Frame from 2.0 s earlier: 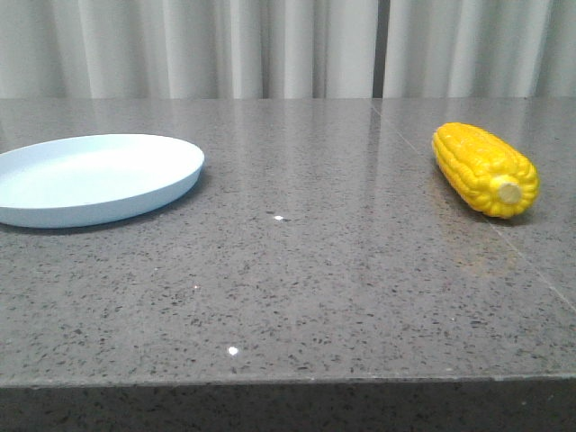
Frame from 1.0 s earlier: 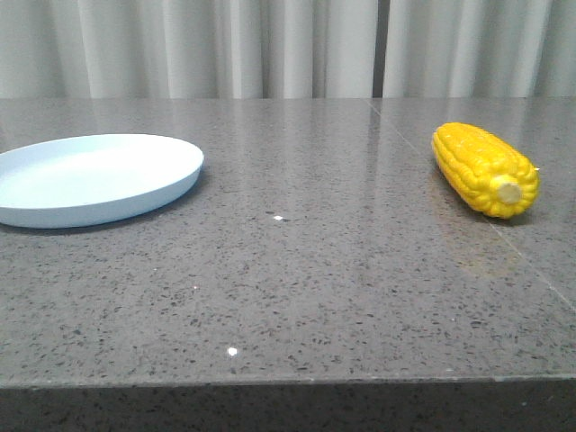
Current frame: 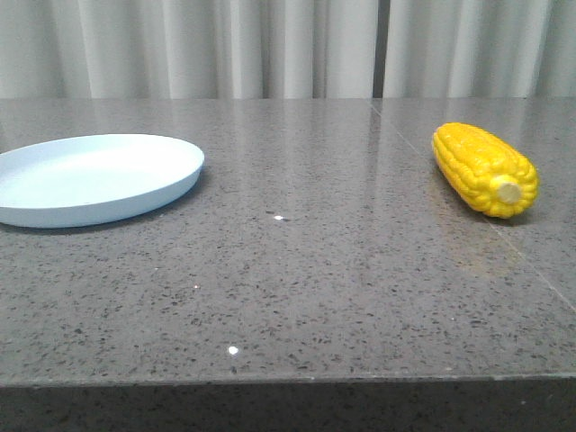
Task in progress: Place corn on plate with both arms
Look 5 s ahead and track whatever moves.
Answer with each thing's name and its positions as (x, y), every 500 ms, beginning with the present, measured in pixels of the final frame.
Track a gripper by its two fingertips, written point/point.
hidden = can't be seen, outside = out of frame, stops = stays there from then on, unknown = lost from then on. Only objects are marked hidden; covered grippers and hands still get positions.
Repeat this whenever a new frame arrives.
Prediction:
light blue plate: (88, 180) (88, 180) (88, 180) (88, 180) (88, 180) (106, 181) (202, 112) (273, 179) (274, 187) (275, 193) (275, 193)
robot's left gripper: outside outside outside outside outside/(12, 155) outside/(5, 172) (95, 92)/(96, 92) (164, 158)/(172, 155) (88, 64)/(101, 63) outside outside

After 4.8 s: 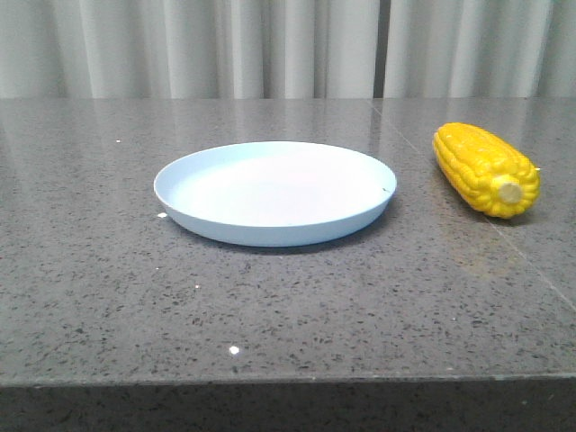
yellow corn cob: (486, 169) (486, 169) (488, 170) (482, 168) (389, 65) (307, 168) (302, 169) stops
robot's right gripper: outside outside (458, 121)/(525, 142) (453, 149)/(496, 162) (359, 41)/(405, 62) (282, 149)/(331, 157) (285, 127)/(356, 138) outside outside outside outside

